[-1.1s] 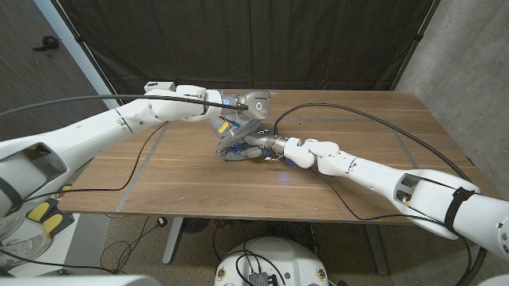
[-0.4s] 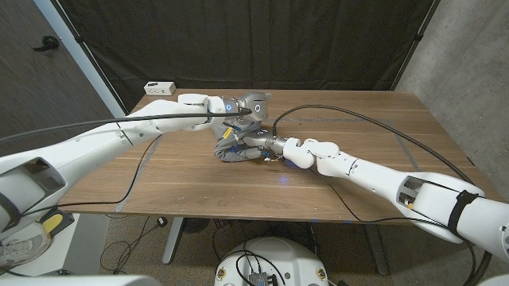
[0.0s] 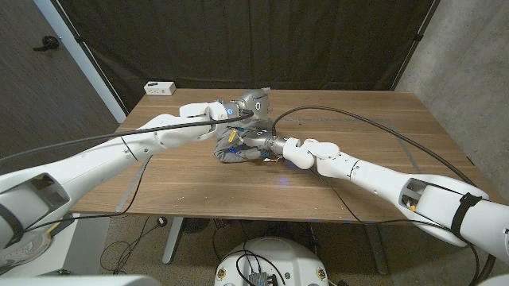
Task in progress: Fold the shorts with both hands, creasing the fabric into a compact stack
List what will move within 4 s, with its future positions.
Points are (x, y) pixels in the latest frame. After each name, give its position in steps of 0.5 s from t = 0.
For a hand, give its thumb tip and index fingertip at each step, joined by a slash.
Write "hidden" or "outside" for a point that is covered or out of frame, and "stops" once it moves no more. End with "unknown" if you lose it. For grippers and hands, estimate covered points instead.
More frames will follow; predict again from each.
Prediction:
left hand: (263, 120) (263, 117) (263, 117) (262, 117) (258, 118) (252, 118) (245, 117) (236, 115) (228, 114)
right hand: (241, 152)/(231, 143) (240, 150)/(231, 140) (243, 149)/(235, 139) (252, 150)/(243, 140) (264, 151)/(256, 140) (275, 148)/(271, 137) (280, 138)/(277, 127) (282, 126)/(281, 116) (284, 118)/(283, 109)

